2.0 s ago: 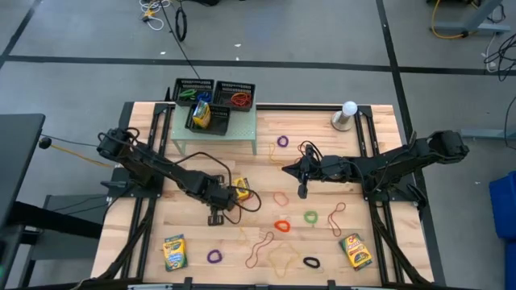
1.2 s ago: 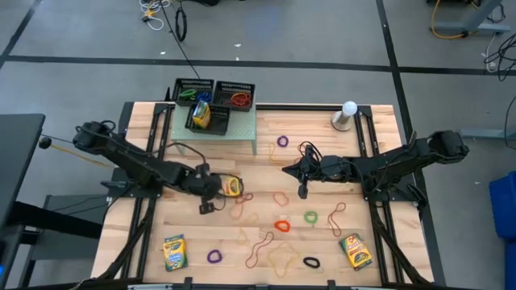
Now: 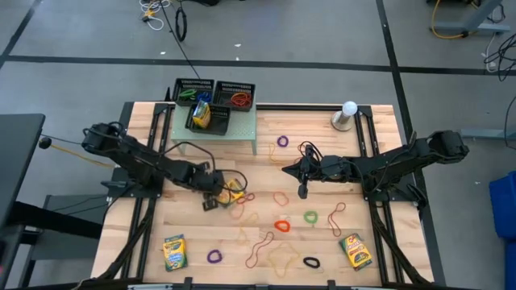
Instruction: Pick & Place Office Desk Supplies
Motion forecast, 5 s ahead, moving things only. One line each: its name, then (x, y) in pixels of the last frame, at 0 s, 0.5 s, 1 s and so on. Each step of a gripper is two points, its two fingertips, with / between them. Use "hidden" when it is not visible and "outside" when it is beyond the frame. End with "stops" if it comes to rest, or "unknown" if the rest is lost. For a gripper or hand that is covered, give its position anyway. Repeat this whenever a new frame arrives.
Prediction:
yellow and green crayon box: (231, 193) (235, 199) (234, 199) (234, 202) (233, 201) (232, 190) (232, 180) (232, 181) (232, 184) (232, 187) hidden
robot's left gripper: (217, 189)/(217, 191) (232, 193)/(233, 197) (237, 179)/(237, 188) (238, 188)/(237, 195) (232, 192)/(232, 192) (231, 177)/(231, 177) (230, 176)/(230, 176) (230, 172)/(230, 172) (231, 175)/(231, 179) (230, 179)/(231, 186) (235, 176)/(236, 187)

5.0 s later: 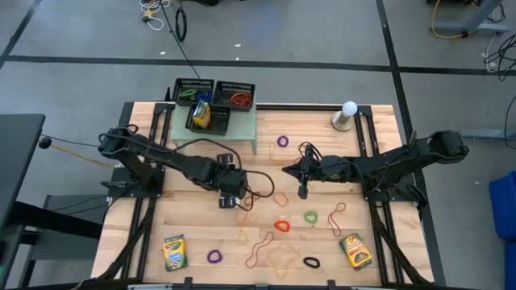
robot's left gripper: (235, 176)/(236, 187) (228, 202)/(227, 212) (229, 199)/(229, 206) (224, 197)/(224, 198) (225, 198)/(225, 200) (225, 195)/(225, 203) (225, 193)/(225, 193) (225, 187)/(225, 187) (226, 175)/(226, 175) stops
robot's right gripper: (282, 170)/(282, 169) (282, 170)/(282, 169) (282, 169)/(282, 168) (282, 169)/(282, 168) (279, 173)/(279, 170) (277, 174)/(278, 169) (277, 174)/(278, 169) (273, 181)/(275, 169) (245, 183)/(246, 170) (238, 181)/(239, 171) (238, 182)/(239, 168)

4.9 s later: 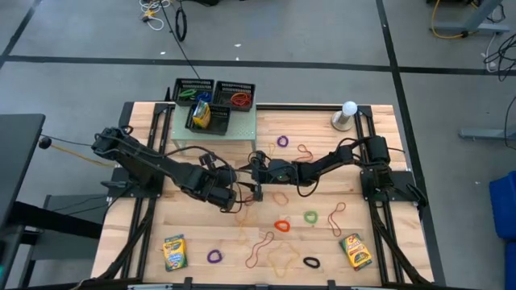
robot's left gripper: (227, 173)/(227, 173) (226, 172)/(226, 172) (229, 175)/(229, 175) (223, 183)/(225, 192) (223, 189)/(223, 201) (224, 188)/(224, 200) (233, 179)/(235, 189) (236, 183)/(237, 186) (238, 177)/(241, 185) (237, 169)/(244, 183) (239, 176)/(243, 186)
robot's right gripper: (238, 182)/(239, 169) (237, 185)/(238, 170) (237, 185)/(236, 176) (244, 188)/(242, 183) (246, 186)/(244, 182) (246, 185)/(243, 175) (253, 182)/(250, 170) (284, 169)/(284, 168) (293, 151)/(293, 151) stops

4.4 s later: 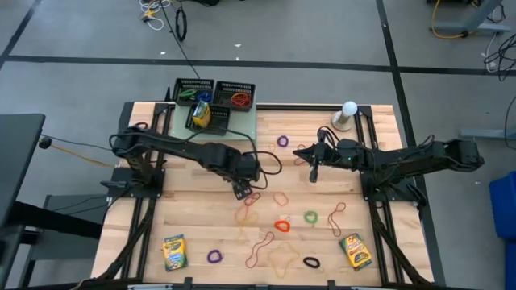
yellow and green crayon box: hidden hidden hidden hidden hidden (216, 100) (213, 106) (210, 112) (210, 114) stops
robot's left gripper: (237, 170)/(244, 184) (239, 174)/(244, 186) (238, 180)/(240, 184) (225, 140)/(228, 144) (216, 108)/(220, 111) (214, 104)/(218, 107) (215, 105)/(219, 108) (205, 110)/(210, 112) (207, 111)/(212, 113) (206, 116)/(210, 118) (205, 116)/(210, 119)

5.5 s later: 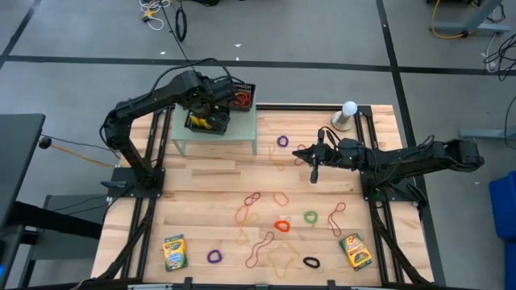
robot's left gripper: (203, 112)/(211, 119) (208, 105)/(216, 112) (216, 119)/(216, 119) (218, 121)/(218, 122) (215, 121)/(215, 121) (214, 118)/(214, 118) (231, 117)/(231, 118) (259, 170)/(259, 170) (247, 169)/(247, 171) (242, 178)/(242, 179) (242, 178)/(242, 179)
robot's right gripper: (292, 153)/(293, 152) (292, 153)/(293, 152) (292, 153)/(292, 152) (292, 153)/(292, 152) (292, 153)/(293, 152) (292, 153)/(293, 152) (292, 153)/(292, 152) (293, 153)/(293, 152) (296, 164)/(296, 163) (285, 192)/(287, 188) (281, 192)/(283, 189)

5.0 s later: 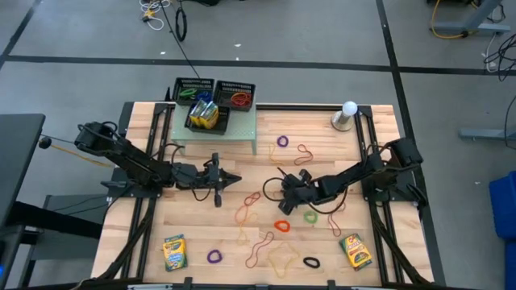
thin orange rubber band: (281, 198) (280, 198) (279, 200) hidden hidden hidden (239, 90) (240, 95) stops
robot's right gripper: (281, 192)/(283, 189) (281, 196)/(284, 190) (283, 198)/(285, 193) (282, 194)/(282, 193) (270, 169)/(271, 169) (259, 101)/(259, 101) (245, 86)/(245, 86) (242, 92)/(247, 87) (267, 110)/(267, 109) (290, 148)/(290, 148) (303, 177)/(304, 175)

